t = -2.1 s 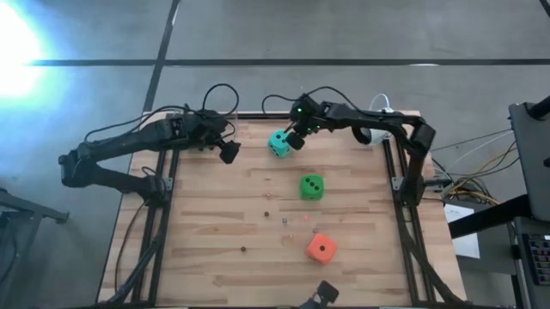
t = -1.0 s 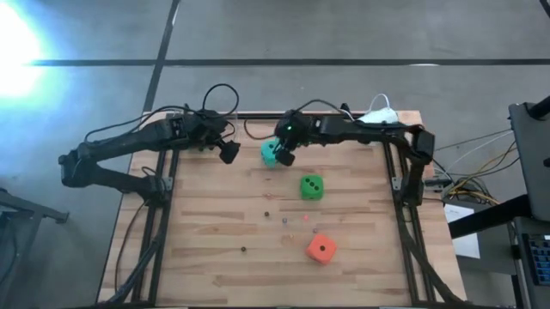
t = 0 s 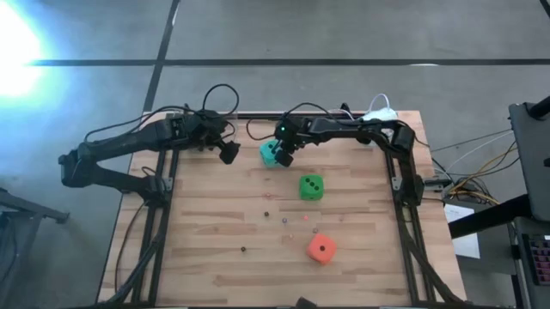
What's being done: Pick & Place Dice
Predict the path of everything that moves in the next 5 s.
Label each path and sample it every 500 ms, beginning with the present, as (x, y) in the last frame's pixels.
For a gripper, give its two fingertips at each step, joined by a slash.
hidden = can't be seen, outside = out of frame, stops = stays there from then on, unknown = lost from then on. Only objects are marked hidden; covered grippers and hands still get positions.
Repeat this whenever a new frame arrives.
large teal die: (271, 154) (264, 160) stops
robot's left gripper: (225, 130)/(240, 144) (225, 131)/(240, 145) (225, 130)/(239, 146) (241, 133)/(247, 154) (259, 147)/(261, 168) stops
robot's right gripper: (281, 149)/(282, 148) (273, 163)/(274, 162) (281, 169)/(282, 168) (309, 168)/(309, 167) (320, 166)/(320, 165) stops

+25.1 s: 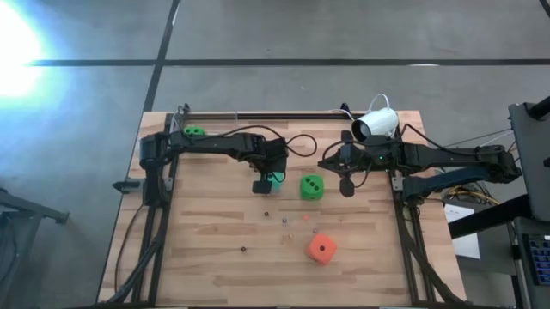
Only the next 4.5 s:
large teal die: (272, 179) (272, 179) (272, 179) (272, 179) (272, 180) (266, 173) (234, 160) (203, 146) (190, 141) (187, 137)
robot's left gripper: (273, 167)/(270, 187) (272, 167)/(270, 187) (271, 168)/(272, 188) (271, 169)/(272, 187) (271, 167)/(273, 185) (264, 158)/(268, 174) (229, 139)/(240, 153) (195, 135)/(211, 144) (184, 130)/(201, 137) (181, 126)/(198, 130)

